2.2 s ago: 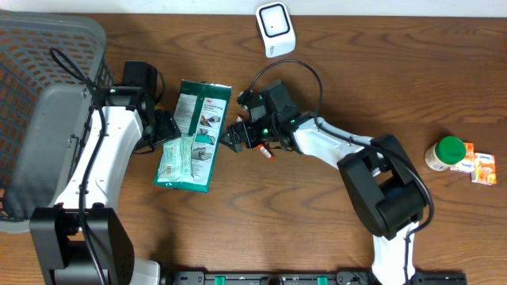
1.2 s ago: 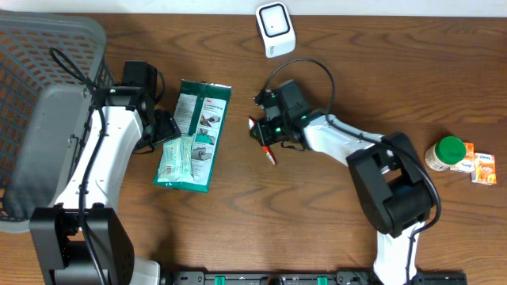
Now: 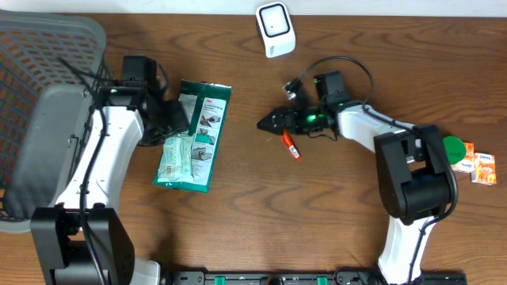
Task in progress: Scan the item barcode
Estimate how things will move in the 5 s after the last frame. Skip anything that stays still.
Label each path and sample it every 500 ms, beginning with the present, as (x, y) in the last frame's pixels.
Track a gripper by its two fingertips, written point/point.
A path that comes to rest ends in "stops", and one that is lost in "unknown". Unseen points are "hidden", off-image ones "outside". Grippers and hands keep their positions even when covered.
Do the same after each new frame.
red stick sachet: (285, 136) (292, 136) (292, 136) (289, 131) (283, 131) (278, 134) (280, 138) (281, 141) (265, 139) (253, 138) (254, 138)
robot's left gripper: (166, 132)/(185, 124) (252, 136)/(269, 138) (267, 141)/(281, 140) (271, 138)/(284, 136) (273, 132)/(283, 131) (279, 132)/(281, 132) (278, 139)/(280, 138) (278, 140)/(281, 139) (256, 140)/(257, 140) (246, 137)/(263, 131) (231, 123)/(232, 123)
robot's right gripper: (259, 125)/(277, 127) (270, 120)/(285, 126) (269, 120)/(283, 126) (271, 116)/(281, 120) (264, 122)/(266, 124) (266, 124)/(266, 125) (267, 128)/(270, 131) (266, 129)/(272, 131) (287, 113)/(302, 117) (293, 113)/(309, 119) (287, 121)/(311, 124)

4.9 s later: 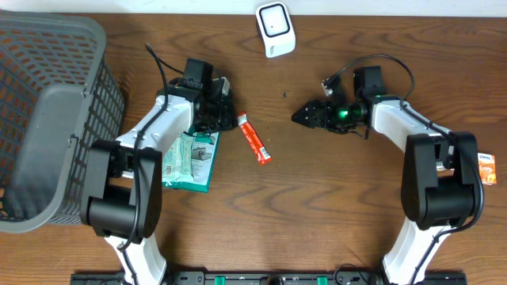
red stick sachet: (253, 138) (254, 138) (252, 138) (247, 139) (246, 137) (271, 127) (277, 126) (278, 126) (284, 123) (288, 119) (291, 120)
robot's left gripper: (231, 123)/(235, 123) (232, 121)/(235, 120) (233, 137)/(236, 137) (214, 135)/(215, 135) (212, 135)/(213, 135) (232, 130)/(234, 130) (263, 106)/(264, 106) (264, 119)/(268, 120) (259, 146)/(263, 147) (256, 116)/(261, 117) (248, 102)/(256, 104)
robot's right gripper: (292, 118)/(314, 124) (263, 142)/(292, 141) (284, 142)/(298, 143) (255, 160)/(255, 160) (262, 160)/(263, 159) (288, 146)/(293, 146) (288, 147)/(292, 146) (286, 147)/(292, 146) (298, 130)/(307, 129) (294, 125)/(319, 122) (273, 154)/(302, 155)

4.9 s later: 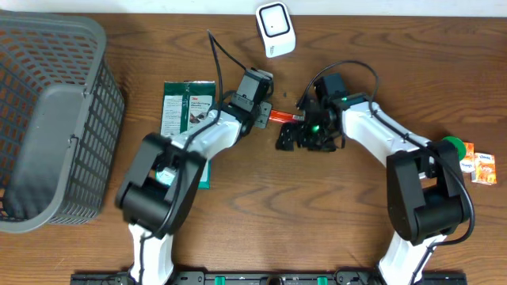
robot's left gripper: (251, 102)/(258, 105) (256, 129)/(265, 131) (253, 139)/(265, 139) (200, 131)/(215, 128) (190, 133)/(213, 129) stops
robot's right gripper: (276, 148)/(305, 151) (268, 162)/(298, 161) (278, 155)/(304, 157) (286, 132)/(300, 135) (278, 135)/(288, 138) (281, 137)/(289, 140) (284, 135)/(296, 138) (281, 137)/(287, 138) (286, 138)/(298, 141) (288, 139)/(299, 141) (295, 136)/(306, 136)

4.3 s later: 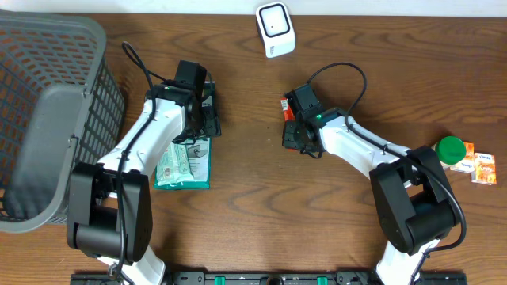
red stick sachet: (288, 124) (289, 124) (290, 124) (292, 123) (293, 125) (294, 126) (286, 118) (276, 109) (267, 100) (260, 90) (258, 85)
robot's left gripper: (189, 134)/(214, 130) (189, 134)/(213, 130) (189, 134)/(213, 130) (189, 134)/(213, 130) (189, 134)/(213, 130) (189, 134)/(214, 130) (188, 134)/(213, 130) (188, 134)/(213, 130) (257, 113)/(270, 116) (266, 102)/(271, 104) (268, 97)/(269, 97)
robot's right gripper: (290, 140)/(300, 142) (294, 137)/(306, 138) (296, 136)/(302, 136) (297, 136)/(297, 136) (319, 126)/(319, 126) (299, 137)/(311, 134) (307, 144)/(307, 144) (292, 126)/(292, 126) (273, 122)/(273, 122) (267, 113)/(267, 113) (264, 108)/(270, 107)

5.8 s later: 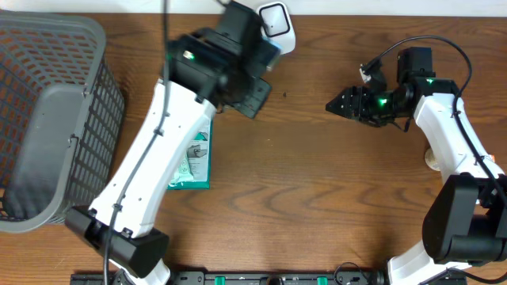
red stick sachet: hidden hidden (277, 109) (282, 109) (278, 107) (278, 108) (276, 109) (272, 109) (271, 98) (270, 88) (270, 92)
robot's left gripper: (250, 93)/(252, 94) (266, 111)/(267, 112) (279, 120)/(281, 121) (284, 119)/(285, 120) (279, 116)/(280, 117) (278, 118)/(280, 119) (275, 117)/(276, 118) (270, 122)/(271, 123) (278, 96)/(280, 97) (271, 78)/(273, 78) (262, 72)/(263, 73)
robot's right gripper: (328, 107)/(345, 114) (321, 105)/(322, 105) (297, 99)/(296, 90) (290, 86)/(288, 81) (284, 84)/(281, 81) (271, 78)/(272, 78) (280, 75)/(286, 77) (309, 65)/(315, 69) (343, 72)/(359, 92) (361, 81)/(386, 102) (363, 82)/(388, 102)

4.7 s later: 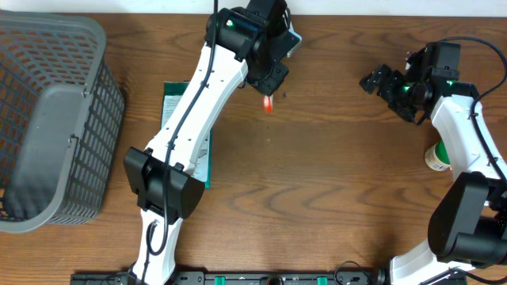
red stick sachet: (269, 84) (271, 98) (272, 108) (272, 108) (272, 108) (272, 108) (272, 108) (272, 108) (272, 107) (273, 117) (274, 121)
robot's left gripper: (269, 81)/(270, 82) (246, 64)/(257, 71) (223, 87)/(253, 97) (151, 87)/(184, 86) (137, 88)/(170, 84) stops
robot's right gripper: (362, 81)/(388, 102) (363, 82)/(389, 102) (363, 82)/(389, 102) (363, 81)/(389, 102) (360, 108)/(387, 131) (308, 120)/(340, 133) (272, 126)/(288, 123) (272, 107)/(282, 104) (276, 117)/(280, 116) (280, 120)/(280, 120) (317, 112)/(327, 110)

